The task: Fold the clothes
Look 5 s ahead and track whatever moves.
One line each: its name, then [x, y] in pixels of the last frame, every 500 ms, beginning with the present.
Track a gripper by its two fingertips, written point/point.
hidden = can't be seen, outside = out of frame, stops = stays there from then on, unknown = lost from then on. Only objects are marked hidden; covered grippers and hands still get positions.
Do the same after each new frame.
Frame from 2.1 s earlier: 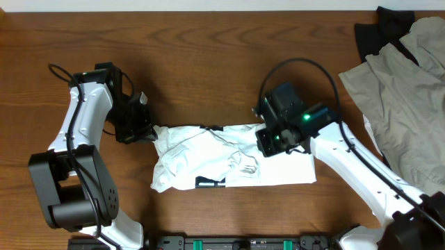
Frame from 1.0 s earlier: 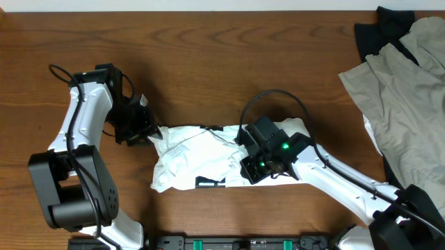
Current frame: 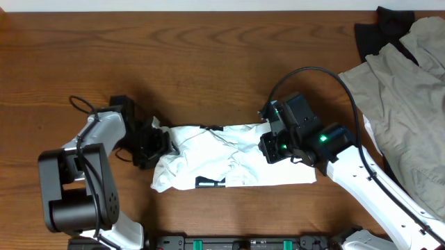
white T-shirt with black print: [234, 156] [210, 151] [178, 143] [172, 138] [200, 144] [215, 148] stops
robot's left gripper: [166, 161]/[180, 153] [172, 160]/[173, 160] [114, 136]/[115, 136] [118, 115]/[119, 115] [202, 127]/[204, 127] [222, 142]/[223, 142] [224, 158]/[235, 164] [195, 135]/[205, 138] [174, 116]/[187, 114] [173, 129]/[186, 127] [171, 124]/[184, 123]
robot's right gripper: [260, 146]/[265, 144] [261, 146]/[266, 145] [288, 145]/[293, 145] [308, 143]/[313, 144] [308, 143]/[313, 144] [308, 143]/[313, 144] [307, 143]/[314, 143] [284, 131]/[292, 130] [252, 151]/[262, 146] [276, 143]/[280, 142] [275, 137]/[282, 136]

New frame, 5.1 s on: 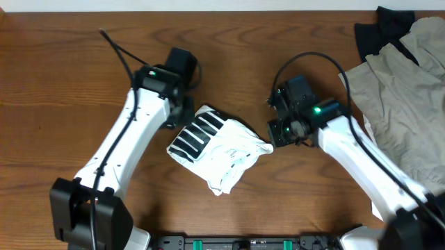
white T-shirt with black print: [217, 148] [217, 148] [217, 148] [217, 150] [218, 152] [219, 154] [215, 158] [209, 161] stops
robot's left gripper: [167, 119]/[181, 118] [156, 114]/[171, 110] [169, 131]/[183, 129] [171, 136]/[185, 134] [173, 145]/[187, 143] [174, 153]/[185, 151] [173, 170]/[174, 170] [166, 173]/[175, 172] [170, 131]/[177, 130] [202, 132]/[206, 134] [206, 148]/[209, 149]
robot's right gripper: [270, 137]/[277, 135] [237, 184]/[243, 176] [221, 187]/[229, 178] [225, 187]/[225, 187] [247, 203]/[247, 203] [241, 199]/[247, 194] [264, 169]/[270, 167] [243, 159]/[249, 156] [243, 162]/[247, 160] [261, 149]/[266, 149] [257, 151]/[265, 150]

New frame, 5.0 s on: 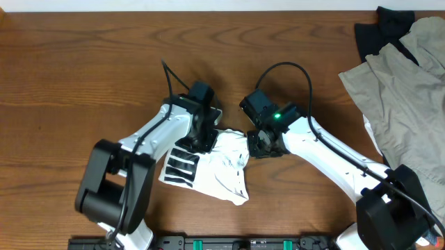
white T-shirt with black print: [207, 163] [210, 152] [177, 142] [178, 143] [178, 143] [175, 143] [176, 145] [175, 136] [129, 105] [94, 111] [84, 112]
robot's left gripper: [206, 148]/[209, 149] [200, 136]/[203, 135] [165, 140]/[166, 140] [163, 125]/[165, 124] [143, 115]/[151, 112] [150, 127]/[167, 124] [159, 141]/[163, 139] [157, 135]/[158, 134] [103, 111]/[103, 111] [65, 120]/[66, 119] [41, 124]/[64, 114]
robot's right gripper: [257, 151]/[265, 150] [258, 152]/[266, 151] [260, 152]/[268, 151] [249, 148]/[257, 147] [232, 152]/[237, 150] [216, 151]/[222, 149] [215, 142]/[221, 140] [245, 139]/[252, 138] [265, 139]/[272, 138] [267, 142]/[274, 141] [267, 142]/[273, 141]

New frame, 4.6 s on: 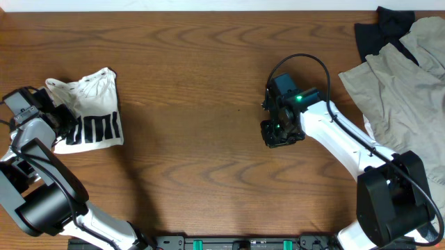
white T-shirt with black print: [87, 112] [84, 112] [81, 112] [78, 113] stops
robot's left gripper: [63, 119]/[64, 119] [36, 126]/[66, 112] [40, 90]/[62, 70] [82, 109]/[90, 88] [81, 97]/[83, 78] [110, 67]/[133, 52] [148, 87]/[179, 80] [138, 103]/[172, 97] [125, 146]/[162, 145] stops
robot's right gripper: [267, 142]/[274, 141] [267, 142]/[273, 141] [267, 141]/[273, 140] [269, 144]/[275, 144] [269, 145]/[276, 145] [254, 141]/[285, 138] [287, 107]/[316, 115] [306, 109]/[340, 115] [327, 141]/[368, 146] [332, 163]/[374, 169] [333, 165]/[374, 172]

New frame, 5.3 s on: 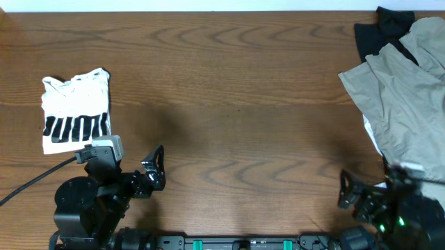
robot's left gripper: [124, 147]/[161, 147] [124, 147]/[161, 147] [124, 147]/[161, 147] [124, 147]/[161, 147] [124, 147]/[161, 147] [124, 147]/[161, 147] [122, 151]/[160, 151] [133, 164]/[166, 163] [124, 142]/[160, 142] stops
robot's right gripper: [343, 171]/[385, 178] [371, 191]/[414, 204] [361, 151]/[398, 166] [339, 135]/[375, 143] [329, 137]/[366, 140] stops

